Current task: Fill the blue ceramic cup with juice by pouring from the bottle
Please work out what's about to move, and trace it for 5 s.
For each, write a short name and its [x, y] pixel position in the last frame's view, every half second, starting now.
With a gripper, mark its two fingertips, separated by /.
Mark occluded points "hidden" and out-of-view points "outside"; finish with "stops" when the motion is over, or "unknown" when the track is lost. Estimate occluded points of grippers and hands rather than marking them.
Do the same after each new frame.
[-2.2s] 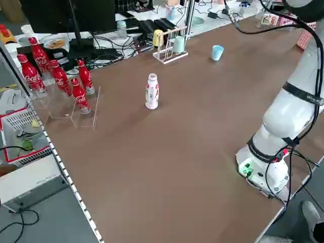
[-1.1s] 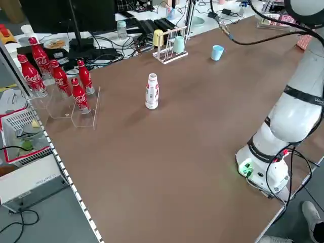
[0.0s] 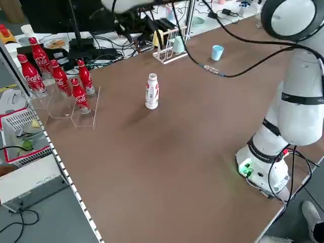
white juice bottle: [152, 92] [152, 92] [152, 92] [152, 92] [152, 92] [152, 92] [152, 92] [152, 92] [152, 92] [152, 92] [157, 83]
left gripper: [143, 40]/[160, 43] [142, 53]/[158, 58] [140, 67]/[155, 74] [139, 78]/[153, 87] [140, 81]/[154, 91] [141, 85]/[154, 95] [143, 88]/[155, 98] [146, 88]/[157, 98] [149, 89]/[160, 98] [150, 90]/[158, 97] [155, 82]/[163, 88]
right gripper: outside outside outside [230, 34]/[239, 40] [225, 38]/[234, 45] [220, 43]/[229, 50] [215, 47]/[225, 54] [214, 48]/[224, 56] [213, 50]/[222, 57] stops

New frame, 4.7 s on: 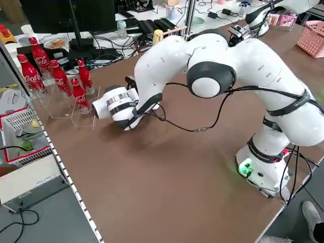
white juice bottle: [152, 92] [161, 77] [170, 63] [181, 51] [186, 46] [191, 43] [195, 42] [200, 42] [201, 43] [202, 44] [204, 45]
left gripper: [150, 91]/[157, 97] [158, 76]/[166, 82] [167, 62]/[175, 67] [177, 49]/[185, 55] [183, 44]/[191, 49] [187, 41]/[195, 46] [192, 40]/[200, 45] [197, 39]/[205, 45] [199, 40]/[206, 46] [200, 41]/[207, 47] [202, 41]/[208, 48]

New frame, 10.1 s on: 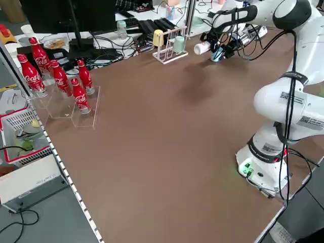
white juice bottle: [208, 46] [208, 46] [206, 45] [204, 43] [202, 41] [189, 48] [172, 58] [156, 67] [154, 80] [153, 88] [151, 95]
left gripper: [208, 41]/[213, 50] [208, 41]/[213, 49] [205, 40]/[212, 47] [203, 39]/[210, 45] [200, 37]/[208, 43] [186, 45]/[194, 50] [170, 55]/[178, 60] [153, 64]/[161, 70] [151, 78]/[159, 84] [149, 85]/[158, 91] [147, 92]/[156, 98]
right gripper: [214, 51]/[221, 58] [214, 51]/[221, 58] [214, 51]/[221, 58] [213, 51]/[221, 57] [213, 51]/[221, 57] [216, 43]/[224, 49] [220, 32]/[228, 40] [224, 22]/[231, 30] [231, 14]/[240, 21] [228, 13]/[237, 19] [224, 12]/[234, 17]

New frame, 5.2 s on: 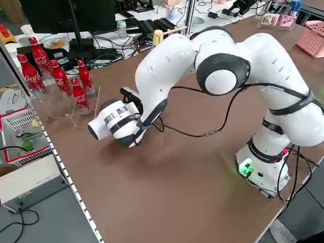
left gripper: [146, 95]/[155, 101] [146, 96]/[154, 102] [144, 96]/[154, 102] [142, 94]/[154, 103] [140, 92]/[154, 104] [138, 93]/[152, 105] [135, 92]/[150, 104] [132, 86]/[147, 98] [133, 74]/[149, 84] [138, 58]/[154, 65] [143, 42]/[159, 46]
right gripper: [223, 11]/[233, 16] [230, 7]/[237, 12] [235, 5]/[239, 9] outside outside outside outside outside outside outside outside

